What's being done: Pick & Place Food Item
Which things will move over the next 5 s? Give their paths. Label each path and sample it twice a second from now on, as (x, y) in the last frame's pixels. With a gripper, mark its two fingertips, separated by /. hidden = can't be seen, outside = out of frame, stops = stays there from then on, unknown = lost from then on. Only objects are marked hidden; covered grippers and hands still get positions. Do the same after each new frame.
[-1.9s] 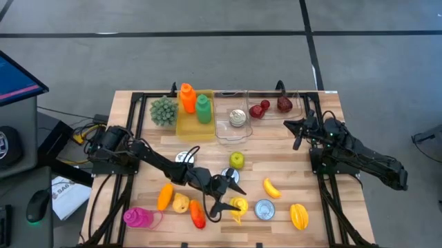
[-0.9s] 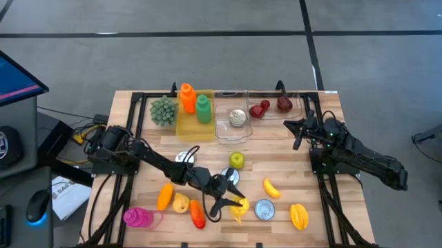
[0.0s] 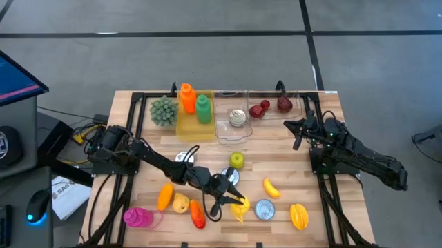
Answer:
yellow bottle: (240, 205) (227, 185) (212, 155) (196, 131) (189, 123) (186, 121) stops
robot's left gripper: (243, 201)/(242, 204) (235, 188)/(234, 191) (215, 142)/(216, 145) (193, 116)/(195, 118) (186, 107)/(188, 108) (182, 110)/(184, 111) (182, 106)/(184, 107) (183, 105)/(185, 106) (181, 103)/(187, 107) (182, 99)/(188, 104) (182, 99)/(187, 104)

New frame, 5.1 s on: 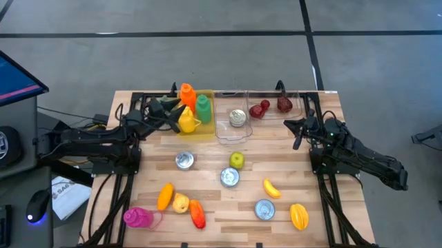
robot's left gripper: (182, 100)/(186, 105) (184, 110)/(186, 115) (189, 130)/(189, 134) (189, 142)/(188, 147) (185, 163)/(183, 167) (182, 170)/(179, 173) (180, 174)/(177, 178) (172, 179)/(168, 183) (167, 175)/(164, 179) (156, 185)/(152, 189) (132, 201)/(126, 203)

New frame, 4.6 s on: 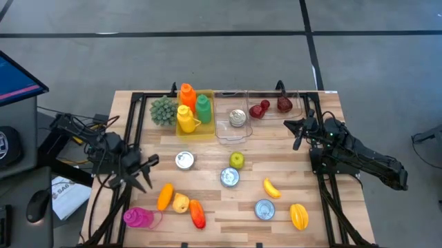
robot's left gripper: (152, 189)/(147, 192) (125, 203)/(119, 204) (118, 204)/(117, 204) (120, 211)/(120, 211) (111, 214)/(111, 214) (129, 209)/(129, 209) (155, 193)/(155, 193) (171, 186)/(171, 186) (160, 184)/(160, 184) (128, 200)/(128, 200) (127, 214)/(127, 214)

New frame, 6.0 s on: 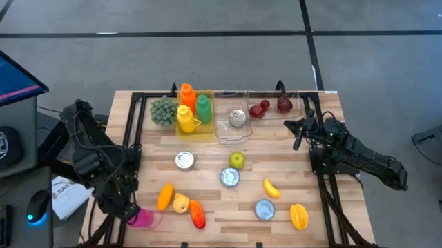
robot's left gripper: (121, 218)/(121, 218) (126, 208)/(126, 208) (125, 206)/(128, 208) (124, 205)/(132, 213) (124, 212)/(133, 220) (126, 211)/(135, 220) (126, 213)/(134, 221) (126, 215)/(132, 221) (121, 212)/(126, 219) stops

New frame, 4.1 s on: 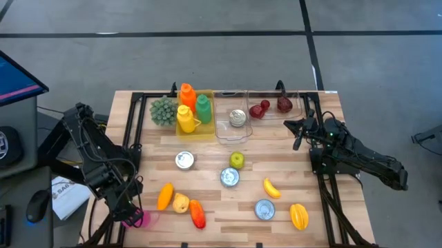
pink bottle: (136, 218) (136, 218) (136, 219) (135, 219) (141, 214) (144, 207) (161, 193) (162, 193) (161, 195) (163, 193) (166, 189)
robot's left gripper: (121, 212)/(126, 218) (121, 213)/(126, 218) (122, 214)/(125, 217) (122, 214)/(124, 217) (123, 208)/(125, 210) (124, 199)/(126, 200) (137, 188)/(138, 189) (140, 188)/(141, 189) (139, 189)/(140, 190) (140, 188)/(141, 190) (142, 185)/(143, 187)

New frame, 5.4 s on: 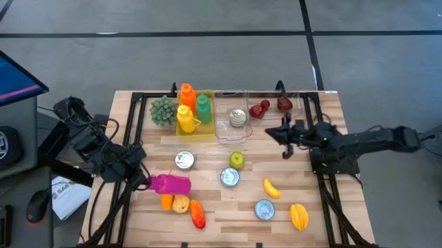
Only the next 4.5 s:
pink bottle: (170, 185) (170, 185) (177, 179) (181, 176) (184, 173) (187, 171) (195, 167) (202, 164) stops
robot's left gripper: (147, 181)/(148, 182) (147, 180)/(148, 182) (154, 176)/(156, 178) (159, 173)/(161, 174) (160, 172)/(161, 174) (163, 168)/(165, 169) (178, 165)/(180, 167) (183, 160)/(184, 161) stops
robot's right gripper: (265, 130)/(265, 130) (228, 138)/(228, 137) (199, 152)/(199, 152) (185, 164)/(183, 158) (177, 175)/(172, 157) (179, 177)/(174, 159) (183, 174)/(180, 157) (186, 173)/(183, 156) (186, 169)/(184, 159) (186, 169)/(184, 159)

